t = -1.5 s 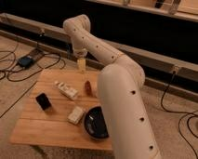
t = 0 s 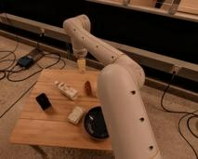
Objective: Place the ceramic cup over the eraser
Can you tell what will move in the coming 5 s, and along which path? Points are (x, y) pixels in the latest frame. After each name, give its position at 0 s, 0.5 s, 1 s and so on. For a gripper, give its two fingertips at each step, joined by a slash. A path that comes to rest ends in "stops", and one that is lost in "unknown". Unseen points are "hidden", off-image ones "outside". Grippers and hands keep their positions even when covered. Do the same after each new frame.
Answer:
white ceramic cup: (103, 90) (103, 90) (103, 90) (103, 90) (103, 90) (103, 90) (103, 90) (103, 89) (103, 87) (103, 84) (91, 77)
robot's right gripper: (82, 61)/(84, 76) (83, 61)/(85, 76) (92, 64)/(93, 79) (99, 72)/(100, 87) (101, 76)/(101, 90) (102, 77)/(102, 92) (104, 78)/(104, 93) (105, 82)/(105, 92) (105, 85)/(105, 86) (105, 80)/(105, 81) (92, 74)/(92, 75)

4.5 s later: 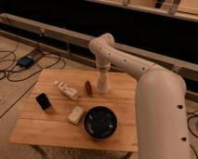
white ceramic cup: (103, 84) (91, 77) (76, 75) (62, 79) (54, 82) (49, 85) (45, 88) (42, 89) (39, 91) (38, 92) (39, 94)
robot's right gripper: (105, 80)/(105, 81) (92, 74)/(92, 75) (77, 73)/(77, 74) (63, 75)/(64, 76) (55, 78)/(56, 79) (50, 80)/(50, 81) (45, 83)/(46, 84) (40, 87)/(40, 88) (38, 87)/(39, 88) (35, 85)/(42, 90) (31, 82)/(45, 95)

